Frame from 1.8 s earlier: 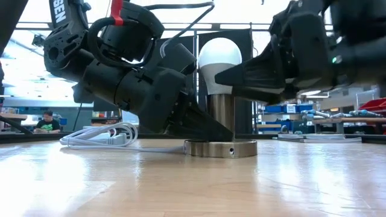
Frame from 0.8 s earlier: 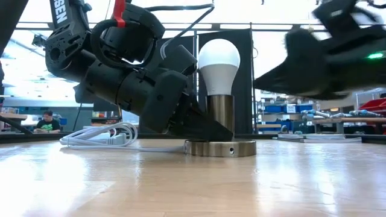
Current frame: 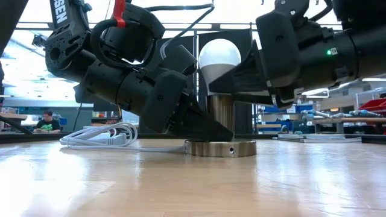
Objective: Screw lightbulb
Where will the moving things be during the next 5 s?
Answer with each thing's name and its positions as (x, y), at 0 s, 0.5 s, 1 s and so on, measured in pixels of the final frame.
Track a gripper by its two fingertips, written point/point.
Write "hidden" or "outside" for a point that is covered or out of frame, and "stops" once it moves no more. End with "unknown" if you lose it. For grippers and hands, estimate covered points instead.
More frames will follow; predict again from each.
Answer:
white light bulb: (220, 71) (218, 69) (218, 69) (218, 69) (218, 69) (220, 69) (220, 64) (220, 65) (221, 68) (232, 56) (255, 63)
robot's right gripper: (209, 87)/(220, 95) (259, 93)/(271, 98) (208, 86)/(218, 93) (259, 88)/(273, 92) (226, 86)/(236, 94) (219, 90)/(230, 96) (238, 92)/(247, 100) (217, 80)/(225, 83) (206, 88)/(214, 89) (208, 79)/(214, 80) (246, 68)/(252, 72)

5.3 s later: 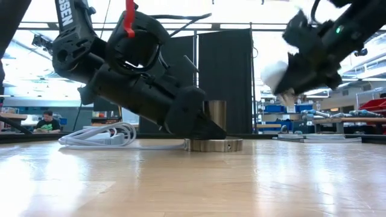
white light bulb: (280, 83) (288, 102) (296, 121) (299, 133) (296, 133) (296, 133) (296, 133) (298, 133) (300, 133) (299, 133) (297, 133)
brushed metal lamp base: (214, 128) (214, 128) (214, 128) (209, 128) (202, 128) stops
robot's left gripper: (210, 140)/(219, 143) (213, 139)/(221, 143) (213, 138)/(221, 143) (206, 132)/(217, 139) (204, 118)/(211, 123) (196, 89)/(201, 88) (177, 21)/(173, 5) (127, 29)/(88, 8) (103, 66)/(57, 49) (102, 83)/(63, 65) (102, 81)/(63, 63)
robot's right gripper: (273, 91)/(280, 96) (299, 127)/(306, 132) (306, 144)/(315, 147) (302, 121)/(314, 130) (286, 64)/(290, 78) (288, 57)/(290, 67) (315, 43)/(309, 53) (344, 43)/(328, 58) (382, 35)/(355, 52) (382, 36)/(355, 52) (383, 26)/(356, 45)

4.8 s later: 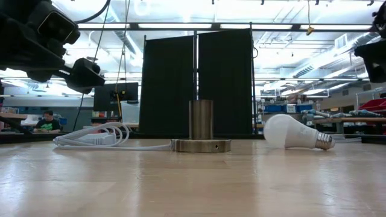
robot's left gripper: (102, 82)/(63, 64) (97, 63)/(57, 40) (91, 36)/(50, 6) (81, 50)/(38, 24) (88, 51)/(54, 27) (96, 58)/(70, 38) (97, 59)/(72, 39) (97, 59)/(72, 39) (97, 55)/(73, 34) stops
robot's right gripper: (384, 34)/(356, 51) (374, 21)/(350, 41) (327, 61)/(320, 69) (303, 70)/(306, 76) (307, 71)/(317, 77) (314, 75)/(325, 79) stops

